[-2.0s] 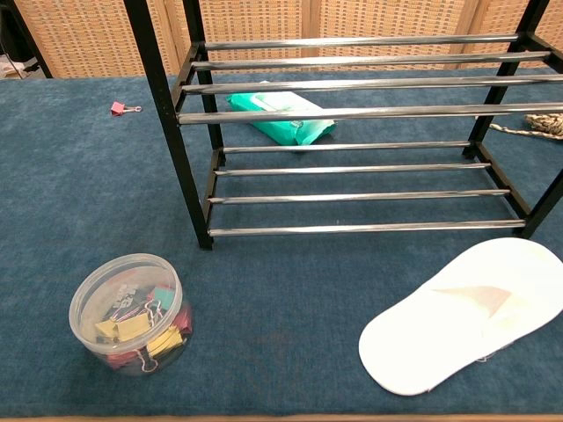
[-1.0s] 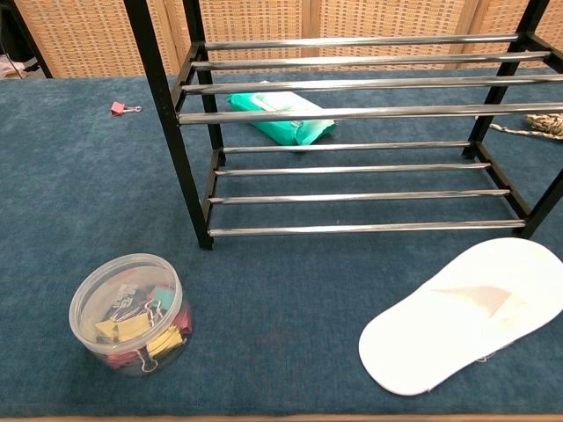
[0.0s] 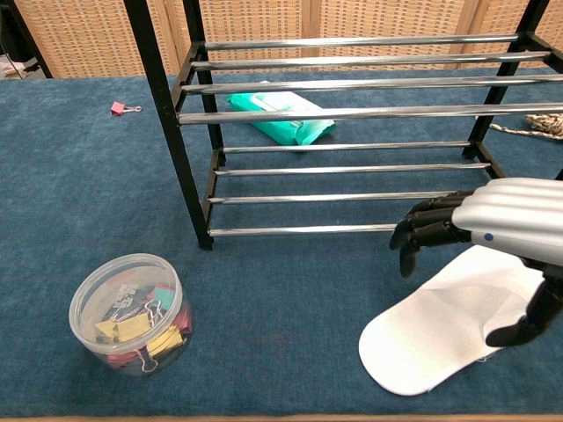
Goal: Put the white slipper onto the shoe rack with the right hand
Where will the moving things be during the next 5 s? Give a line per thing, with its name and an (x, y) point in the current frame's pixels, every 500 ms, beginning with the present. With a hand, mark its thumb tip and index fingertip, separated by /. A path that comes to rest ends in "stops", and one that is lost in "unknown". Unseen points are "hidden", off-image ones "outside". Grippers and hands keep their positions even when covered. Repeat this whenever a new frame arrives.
white slipper: (464, 315) (464, 315) (464, 315) (464, 315) (498, 336) (530, 332) (530, 332) (530, 332) (532, 333) (536, 331) (541, 301)
right robot hand: (489, 340)/(406, 273) (465, 327)/(392, 268) (455, 314)/(392, 261) (483, 313)/(419, 261) (538, 314)/(458, 259) (561, 315)/(483, 258) (553, 324)/(499, 280) (560, 323)/(520, 280) (547, 305)/(532, 289) (541, 292)/(533, 284) (546, 274)/(535, 265)

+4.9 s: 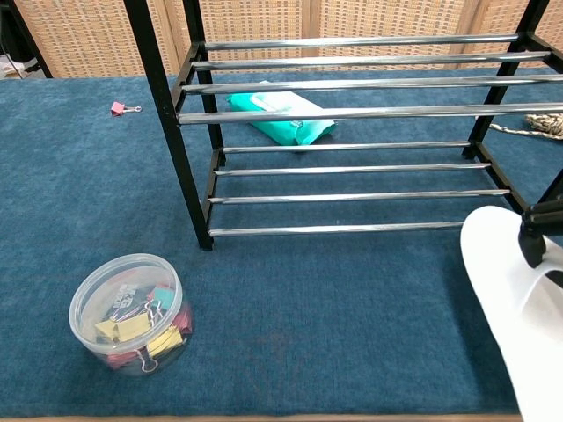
white slipper: (539, 315) (549, 244) (551, 177) (541, 136) (527, 139) (511, 159) (489, 146) (466, 123) (440, 91) (441, 74) (439, 73)
right robot hand: (546, 274)/(535, 265) outside outside outside outside (502, 74)/(487, 71) (450, 68)/(441, 65) (428, 57)/(421, 51) (429, 29)/(424, 21) (433, 21)/(429, 11) (437, 33)/(446, 4)

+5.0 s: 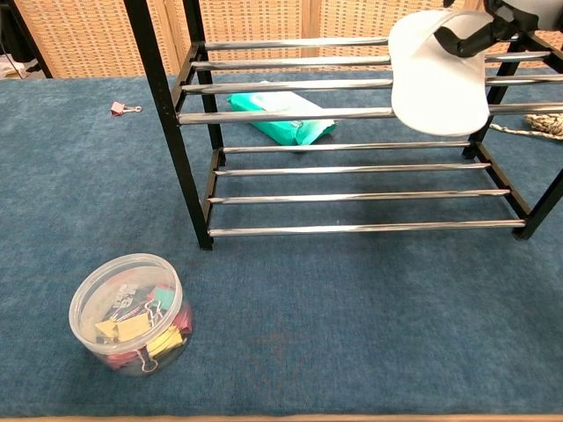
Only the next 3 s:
right robot hand: (437, 33)/(446, 4) (441, 19)/(447, 0) (453, 36)/(456, 12) (465, 53)/(461, 24) (488, 68)/(466, 33) (543, 109)/(486, 95) outside

